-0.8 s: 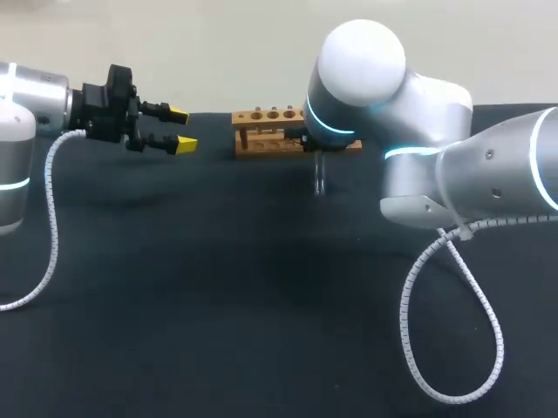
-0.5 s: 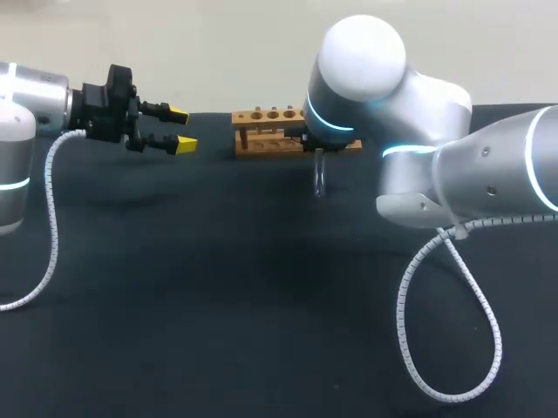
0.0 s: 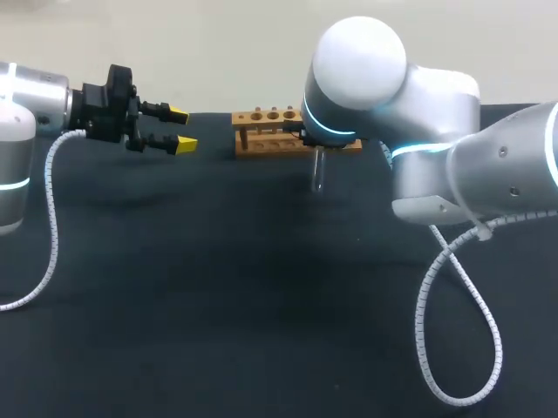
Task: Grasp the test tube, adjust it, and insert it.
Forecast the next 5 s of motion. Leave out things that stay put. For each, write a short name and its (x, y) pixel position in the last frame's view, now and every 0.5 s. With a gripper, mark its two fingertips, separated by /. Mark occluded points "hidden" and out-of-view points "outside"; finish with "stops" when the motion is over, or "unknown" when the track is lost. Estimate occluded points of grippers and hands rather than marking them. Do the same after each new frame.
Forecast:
clear glass test tube: (321, 138) (329, 119) (332, 98) (331, 81) (329, 67) (330, 63) (331, 59) (330, 61) (328, 68) (325, 80) (325, 90)
robot's right gripper: (316, 146)/(327, 147) (322, 129)/(333, 131) (326, 105)/(337, 107) (325, 86)/(337, 87) (320, 71)/(332, 71) (316, 59)/(328, 58) (322, 57)/(334, 57) (321, 64)/(333, 64) (320, 69)/(331, 69) (317, 81)/(328, 81) (318, 95)/(329, 95)

